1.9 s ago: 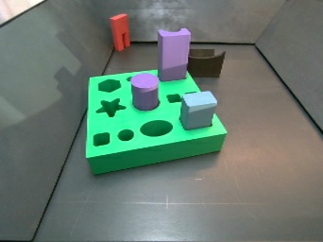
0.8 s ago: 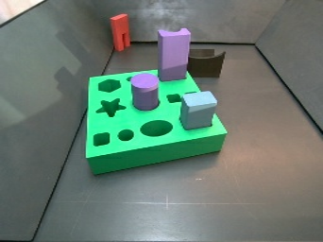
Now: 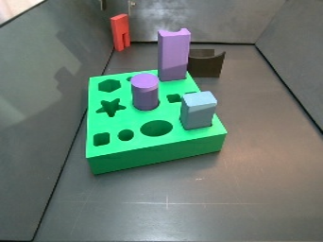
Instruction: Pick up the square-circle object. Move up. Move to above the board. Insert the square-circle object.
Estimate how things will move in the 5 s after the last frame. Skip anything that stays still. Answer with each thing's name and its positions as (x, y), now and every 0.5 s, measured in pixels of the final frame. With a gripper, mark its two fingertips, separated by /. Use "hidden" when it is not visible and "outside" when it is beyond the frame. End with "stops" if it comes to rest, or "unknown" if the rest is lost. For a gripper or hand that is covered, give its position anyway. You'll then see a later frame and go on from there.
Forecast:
red square-circle peg: (120, 32) (120, 32) (120, 32) (120, 32) (120, 31) (121, 30) (121, 24) (118, 14) (115, 6) (112, 0) hidden
gripper: (130, 14)/(106, 10) (130, 20)/(108, 15) (131, 26)/(110, 20) (130, 30)/(110, 24) (126, 28)/(116, 25) (126, 27)/(117, 24) (127, 19)/(117, 17) (125, 8)/(115, 6) outside outside outside

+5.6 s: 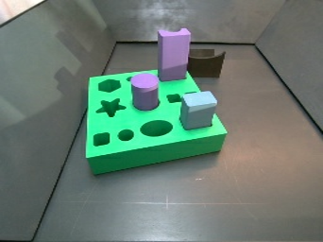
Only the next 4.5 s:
red square-circle peg: hidden hidden hidden hidden (148, 0) (138, 23) (133, 61) (102, 88) (104, 98) (105, 107)
gripper: outside outside outside outside outside (157, 2)/outside (144, 57)/(128, 47) (109, 88)/(102, 74) (102, 106)/(98, 90) (101, 114)/(99, 98)

